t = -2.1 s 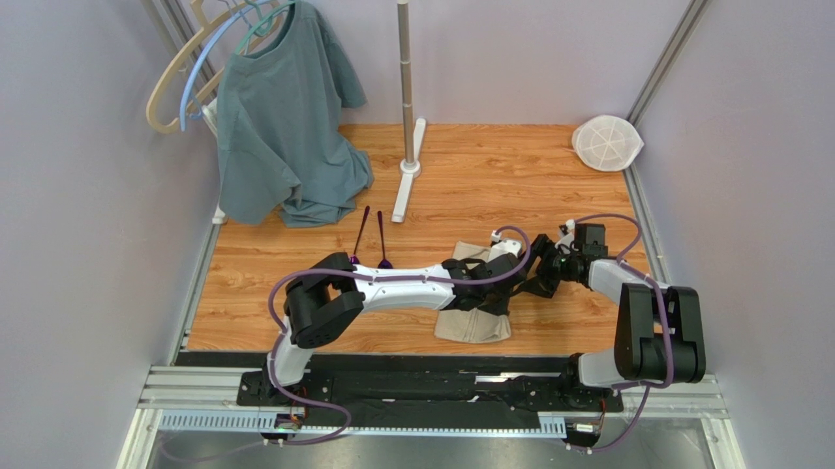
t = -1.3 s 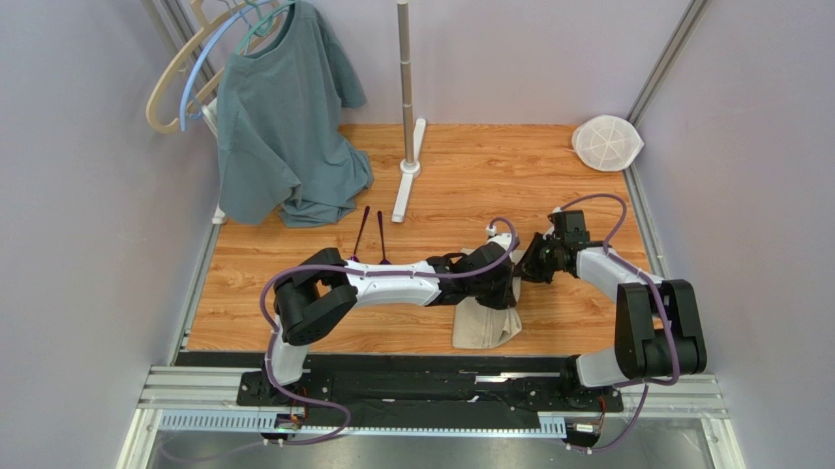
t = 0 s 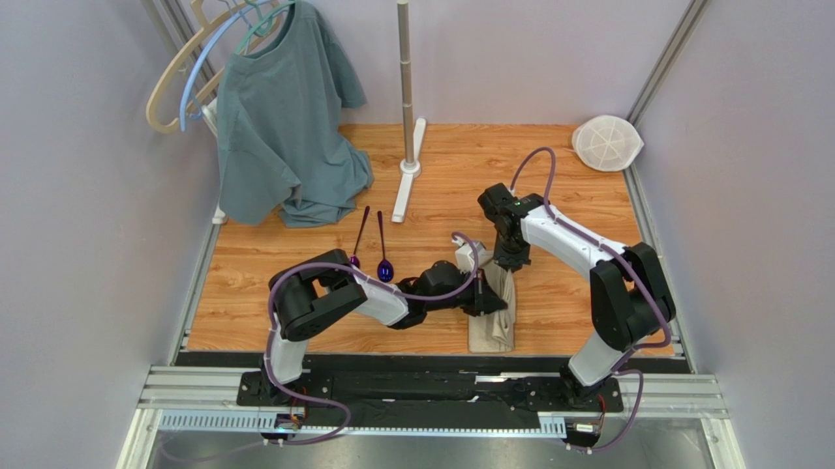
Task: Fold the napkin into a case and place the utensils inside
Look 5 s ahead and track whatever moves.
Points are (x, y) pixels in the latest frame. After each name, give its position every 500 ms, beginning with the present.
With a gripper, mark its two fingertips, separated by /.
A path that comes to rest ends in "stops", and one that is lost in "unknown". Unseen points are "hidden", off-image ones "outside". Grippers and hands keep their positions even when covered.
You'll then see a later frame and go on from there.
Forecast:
beige cloth napkin: (492, 302) (482, 307) (479, 310) (478, 310) stops
robot's left gripper: (507, 306)/(507, 306) (492, 313)/(492, 313) (488, 319)/(488, 319) (477, 307)/(484, 311) (447, 303)/(451, 304) (448, 299)/(450, 299) (452, 298)/(453, 298) (457, 297)/(458, 297) (458, 297)/(460, 297) (459, 297)/(460, 297) (441, 295)/(444, 295)
robot's right gripper: (512, 269)/(512, 269) (490, 265)/(501, 267) (475, 257)/(485, 259) (468, 260)/(478, 261) (474, 273)/(490, 273) (466, 272)/(481, 271) (475, 276)/(488, 274) (481, 277)/(481, 277) (479, 268)/(479, 268) (460, 274)/(460, 274) (455, 280)/(462, 280)

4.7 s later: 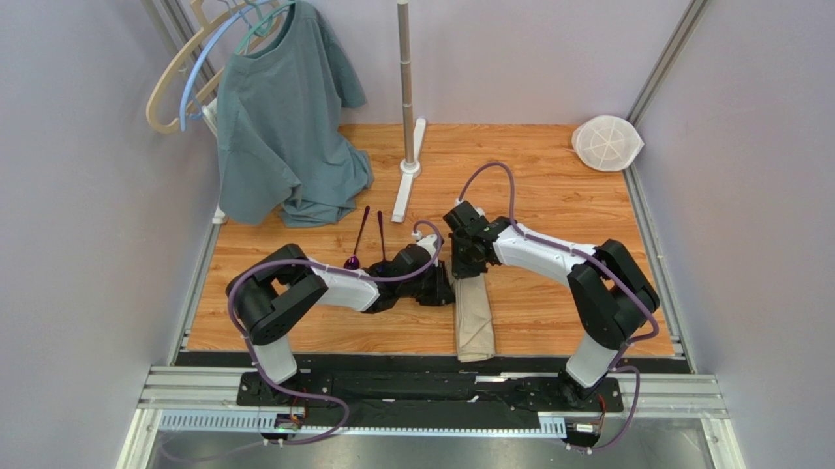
beige cloth napkin: (472, 311) (472, 311) (472, 311) (471, 310) (471, 310) (472, 305) (474, 294) stops
robot's left gripper: (455, 299)/(457, 299) (437, 279)/(440, 278) (466, 262)/(466, 262) (462, 268)/(462, 268) (460, 268)/(460, 268) (465, 266)/(465, 266) (462, 254)/(462, 254) (462, 251)/(462, 251) (463, 250)/(463, 250) (457, 243)/(466, 241) (448, 226)/(463, 225)
robot's right gripper: (459, 276)/(459, 276) (450, 279)/(463, 280) (454, 291)/(463, 293) (457, 303)/(461, 304) (458, 315)/(459, 315) (470, 305)/(470, 305) (455, 315)/(455, 315) (464, 313)/(464, 313) (475, 322)/(475, 322) (480, 312)/(480, 312) (472, 256)/(477, 256)

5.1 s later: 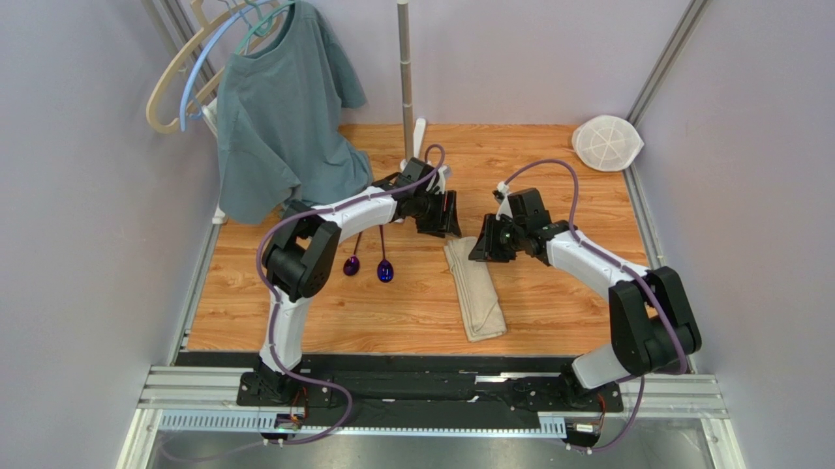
robot's left gripper: (445, 235)/(460, 235) (450, 236)/(458, 236) (451, 238)/(459, 238) (456, 240)/(456, 240) (461, 240)/(461, 240) (464, 238)/(464, 238) (464, 238)/(464, 238) (463, 237)/(463, 237) (450, 223)/(452, 222) (447, 263)/(457, 264) (456, 256)/(468, 257)
robot's right gripper: (471, 257)/(476, 257) (468, 258)/(473, 259) (459, 255)/(466, 256) (461, 252)/(470, 252) (455, 251)/(464, 250) (456, 248)/(466, 246) (456, 246)/(463, 245) (461, 246)/(461, 246) (472, 250)/(472, 250) stops

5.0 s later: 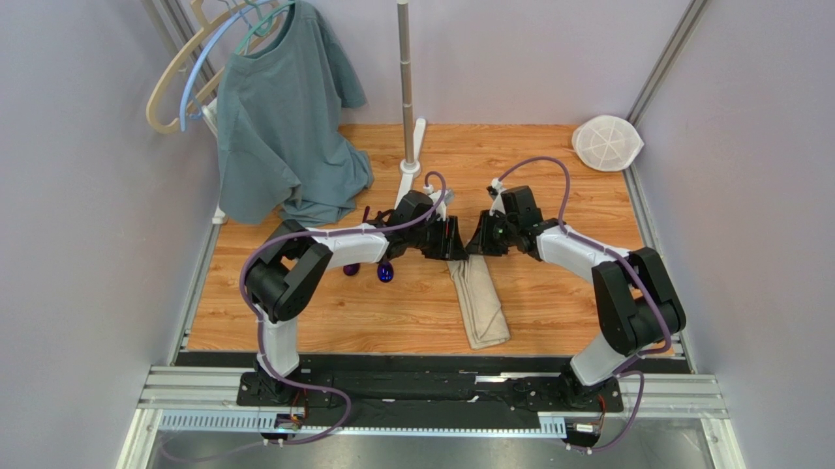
robot's left gripper: (457, 257)/(468, 258) (465, 261)/(474, 262) (469, 263)/(469, 263) (463, 267)/(466, 267) (455, 252)/(462, 250) (459, 251)/(467, 249) (461, 253)/(463, 252) (463, 250)/(463, 250) (451, 249)/(452, 248) (456, 267)/(457, 267) (454, 272)/(459, 273)
robot's right gripper: (466, 250)/(467, 251) (465, 249)/(465, 249) (462, 248)/(469, 250) (459, 249)/(468, 251) (464, 254)/(487, 256) (459, 263)/(477, 261) (453, 258)/(464, 256) (459, 257)/(464, 255) (465, 258)/(465, 258) (472, 262)/(472, 262) (473, 263)/(473, 263)

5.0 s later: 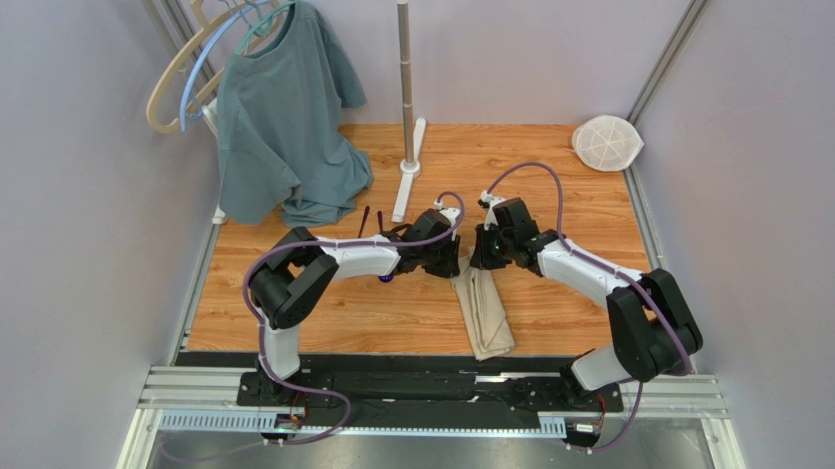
beige cloth napkin: (483, 307) (485, 310) (485, 310) (489, 312) (488, 314) (483, 317) (475, 316) (471, 313) (470, 313) (466, 313) (457, 309)
robot's left gripper: (454, 272)/(459, 273) (460, 273)/(466, 275) (461, 273)/(461, 273) (460, 269)/(460, 269) (462, 266)/(462, 266) (463, 268)/(463, 268) (456, 266)/(456, 266) (448, 267)/(448, 267) (447, 267)/(447, 267) (448, 269)/(448, 269) (431, 272)/(431, 272)
robot's right gripper: (473, 263)/(473, 263) (472, 263)/(472, 263) (472, 265)/(473, 265) (472, 275)/(472, 275) (468, 281)/(468, 281) (465, 285)/(465, 285) (456, 276)/(456, 276) (452, 277)/(462, 278) (458, 273)/(458, 273) (443, 269)/(443, 269) (431, 264)/(431, 264)

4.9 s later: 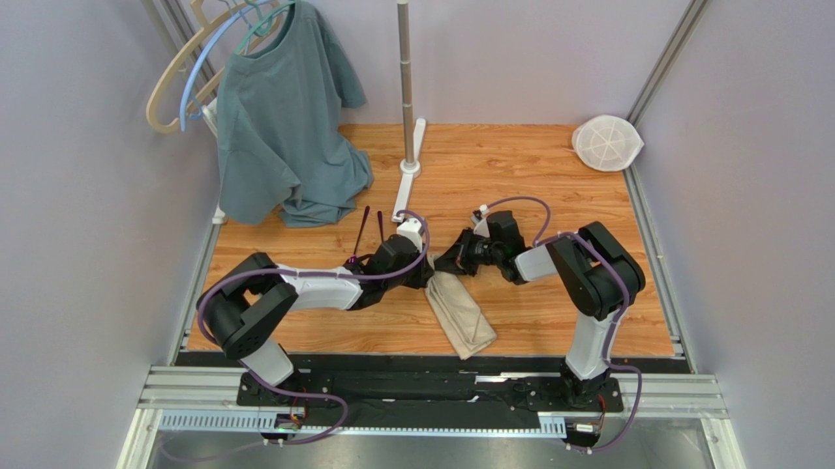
beige cloth napkin: (457, 309) (455, 309) (455, 309) (455, 309) (455, 309) (455, 309) (453, 309) (454, 308) (451, 306) (445, 301) (436, 294)
robot's left gripper: (433, 272)/(433, 272) (424, 255)/(431, 256) (419, 270)/(425, 271) (421, 269)/(428, 270) (423, 269)/(423, 269) (424, 268)/(424, 268) (421, 268)/(421, 268) (420, 267)/(420, 267) (426, 267)/(426, 267) (414, 262)/(414, 262) (416, 262)/(416, 262)
robot's right gripper: (432, 264)/(432, 264) (434, 269)/(434, 269) (430, 265)/(430, 265) (428, 267)/(428, 267) (435, 269)/(435, 269) (425, 272)/(425, 272) (425, 272)/(425, 272) (429, 269)/(429, 269) (418, 268)/(418, 268) (419, 265)/(419, 265) (403, 253)/(403, 253)

